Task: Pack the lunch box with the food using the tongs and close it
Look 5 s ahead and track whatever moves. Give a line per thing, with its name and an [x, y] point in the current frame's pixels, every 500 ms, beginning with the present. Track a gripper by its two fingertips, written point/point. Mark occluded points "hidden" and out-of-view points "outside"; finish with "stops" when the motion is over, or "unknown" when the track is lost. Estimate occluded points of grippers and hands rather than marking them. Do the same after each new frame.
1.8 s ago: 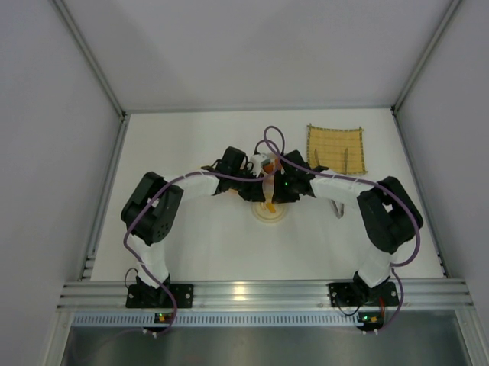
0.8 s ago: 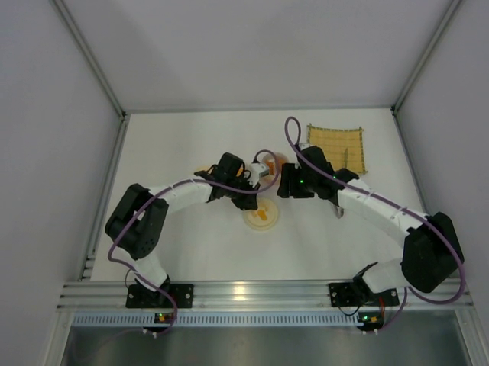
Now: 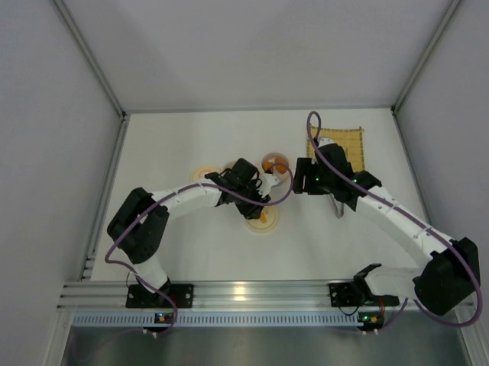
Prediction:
cream lid with orange handle: [261, 217] [262, 217] [263, 195] [245, 163] [235, 167] [236, 170] [238, 172] [238, 172] [238, 172] [238, 172] [242, 174]
robot's left gripper: [256, 211]/[260, 217] [261, 211]/[263, 214] [265, 194]/[265, 195] [237, 154]/[238, 154] [227, 162]/[228, 162] [234, 167]/[235, 166] [234, 168]/[235, 167] [235, 169]/[236, 169] [235, 170]/[236, 169] [236, 169]/[237, 169] [242, 171]/[243, 171]
robot's right gripper: [292, 185]/[308, 186] [308, 186]/[324, 187] [309, 188]/[325, 189] [309, 189]/[326, 190] [310, 191]/[326, 192] [309, 194]/[327, 195] [305, 194]/[331, 195] stops

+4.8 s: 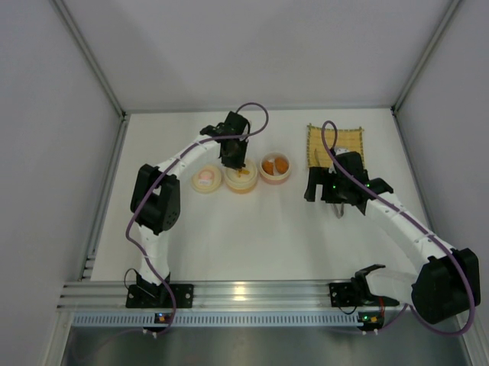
cream lid with orange handle: [241, 173] [244, 176] [247, 178] [246, 182] [245, 188] [248, 211] [252, 237] [247, 248] [241, 247] stops
round orange container: [241, 178] [244, 181] [247, 183] [246, 186] [245, 193] [248, 215] [252, 240] [247, 252] [241, 251] stops
robot's left gripper: [240, 170]/[241, 170] [245, 174]/[245, 174] [247, 176]/[247, 176] [247, 177]/[248, 178] [244, 186]/[244, 186] [249, 208]/[249, 209] [254, 244]/[254, 245] [251, 246]/[248, 255] [239, 243]/[237, 255] [240, 222]/[241, 233] [237, 235]/[237, 238]

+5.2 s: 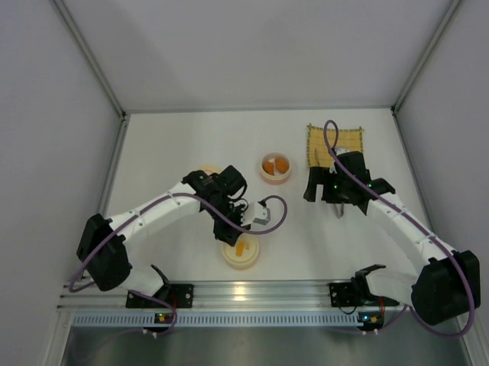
cream lid with pink handle: [206, 179] [206, 179] [206, 179] [206, 179] [206, 179] [211, 187] [230, 205] [232, 207] [232, 208] [230, 209] [229, 211]
robot's left gripper: [234, 243]/[234, 245] [244, 239]/[244, 241] [244, 203]/[251, 215] [188, 156]/[200, 160] [192, 165]/[198, 167] [199, 177]/[201, 178] [223, 194]/[224, 195] stops
robot's right gripper: [305, 195]/[330, 197] [305, 195]/[331, 197] [305, 196]/[330, 197] [297, 196]/[321, 196] [281, 190]/[303, 187] [271, 187]/[288, 183] [245, 191]/[258, 186] [236, 197]/[247, 193] [231, 206]/[240, 202] [229, 203]/[237, 200] [229, 206]/[235, 203]

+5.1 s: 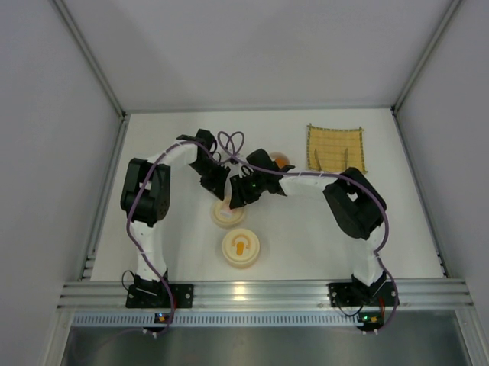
cream lid with pink handle: [228, 212] [230, 213] [231, 214] [238, 214] [240, 213] [240, 211] [239, 211] [242, 207] [258, 189] [272, 152] [275, 143]
robot's left gripper: [222, 198]/[224, 199] [223, 199]/[224, 200] [225, 201]/[226, 201] [229, 202]/[230, 203] [229, 201]/[230, 201] [227, 198]/[231, 201] [227, 198]/[231, 200] [222, 191]/[232, 196] [202, 155]/[221, 160] [206, 170]/[224, 173] [209, 171]/[225, 174]
robot's right gripper: [229, 207]/[235, 205] [228, 208]/[234, 206] [222, 216]/[226, 213] [217, 213]/[226, 204] [227, 212]/[236, 201] [234, 217]/[243, 206] [235, 210]/[239, 205] [241, 207]/[241, 207] [255, 189]/[256, 188] [281, 145]/[281, 144] [276, 144]/[277, 144]

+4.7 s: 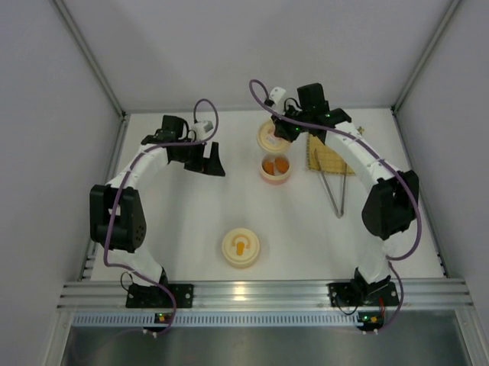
cream lid with pink handle: [275, 136] [275, 147] [275, 156] [275, 162] [275, 165] [272, 167] [261, 183] [254, 193] [249, 195] [245, 196] [243, 196]
round pink container: [275, 169] [275, 169] [275, 169] [275, 169] [275, 169] [272, 171] [261, 188] [254, 198] [249, 200] [245, 200] [243, 201]
robot's left gripper: [208, 170]/[225, 174] [208, 174]/[224, 177] [205, 173]/[221, 177] [206, 173]/[221, 177] [205, 173]/[221, 177] [204, 173]/[220, 176] [205, 173]/[220, 177] [204, 174]/[220, 177] [201, 174]/[217, 176] [202, 182]/[215, 183] [221, 199]/[225, 199]
robot's right gripper: [275, 135]/[276, 134] [276, 145]/[276, 145] [275, 151]/[275, 151] [276, 157]/[276, 157] [275, 160]/[276, 160] [271, 164]/[272, 163] [259, 179]/[259, 179] [252, 191]/[252, 190] [249, 191]/[249, 190] [243, 191]/[243, 191] [241, 191]/[242, 191]

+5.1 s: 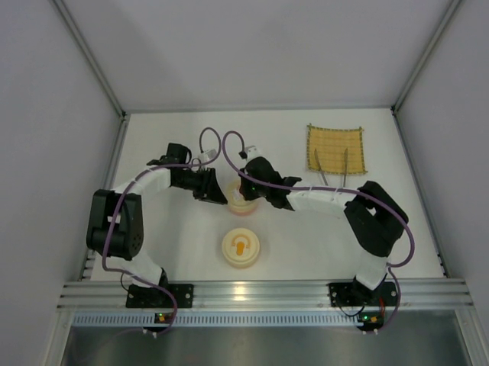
cream lid with pink handle: [244, 196] [242, 195] [241, 195] [241, 195] [240, 195] [239, 195] [238, 194] [240, 195] [247, 196] [252, 196] [261, 192]
round pink container: [244, 201] [242, 200] [241, 200] [241, 200] [240, 200] [239, 199] [238, 199] [240, 199] [247, 200] [252, 201] [261, 197]
robot's left gripper: [224, 202]/[228, 202] [232, 210]/[234, 210] [233, 206]/[233, 206] [236, 203]/[236, 202] [236, 202]/[236, 202] [225, 188]/[230, 188] [208, 182]/[221, 181] [204, 182]/[217, 182] [205, 183]/[218, 182] [207, 183]/[219, 183] [209, 184]/[220, 183]
robot's right gripper: [241, 191]/[242, 191] [240, 190]/[240, 190] [239, 190]/[240, 190] [238, 191]/[239, 191] [238, 191]/[238, 191] [239, 191]/[239, 191] [238, 191]/[239, 190] [230, 191]/[240, 190] [228, 193]/[248, 190] [232, 193]/[251, 191] [247, 184]/[263, 185]

